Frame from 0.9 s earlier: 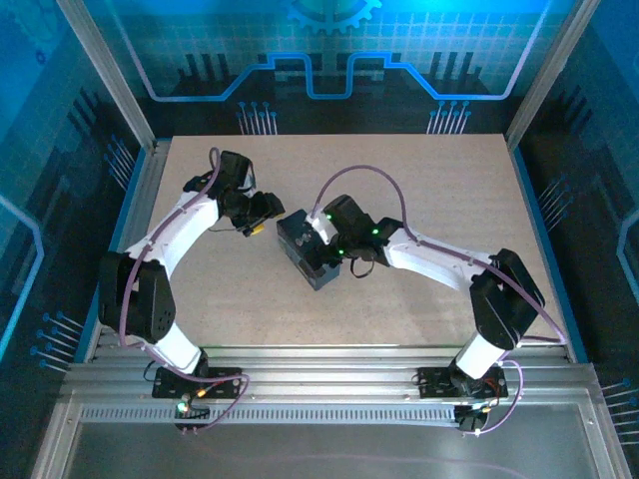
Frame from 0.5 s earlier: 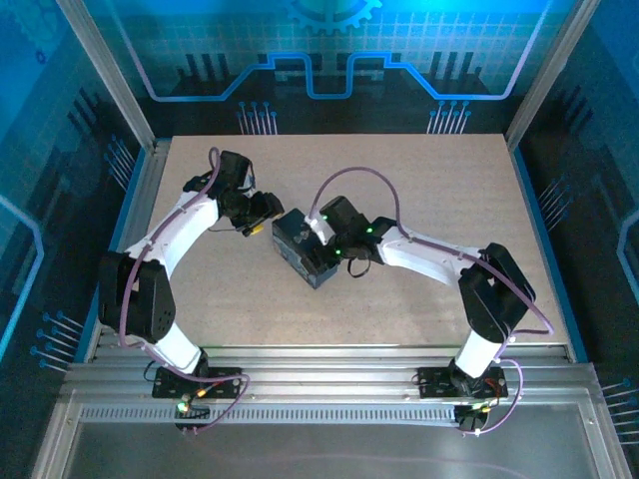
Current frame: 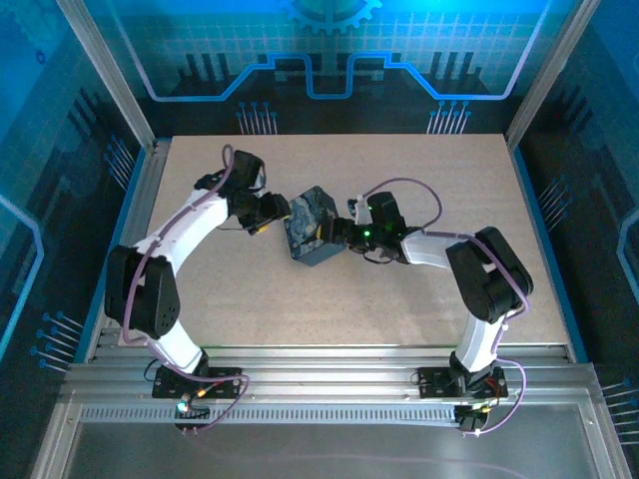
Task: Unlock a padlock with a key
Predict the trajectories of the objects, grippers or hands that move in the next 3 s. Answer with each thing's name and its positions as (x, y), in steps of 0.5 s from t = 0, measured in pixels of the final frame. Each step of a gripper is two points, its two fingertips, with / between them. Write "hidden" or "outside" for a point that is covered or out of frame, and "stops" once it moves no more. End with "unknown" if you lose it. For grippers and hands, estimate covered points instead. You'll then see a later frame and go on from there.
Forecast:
robot's left gripper: (268, 223)/(285, 211) (279, 233)/(296, 223) (280, 233)/(297, 222) (287, 229)/(303, 219) (289, 227)/(305, 216) (248, 216)/(264, 204) (193, 230)/(225, 214)
robot's right gripper: (321, 231)/(338, 239) (320, 232)/(346, 237) (320, 233)/(348, 235) (330, 232)/(351, 243) (335, 229)/(357, 241) (309, 227)/(330, 236) (367, 216)/(397, 212)

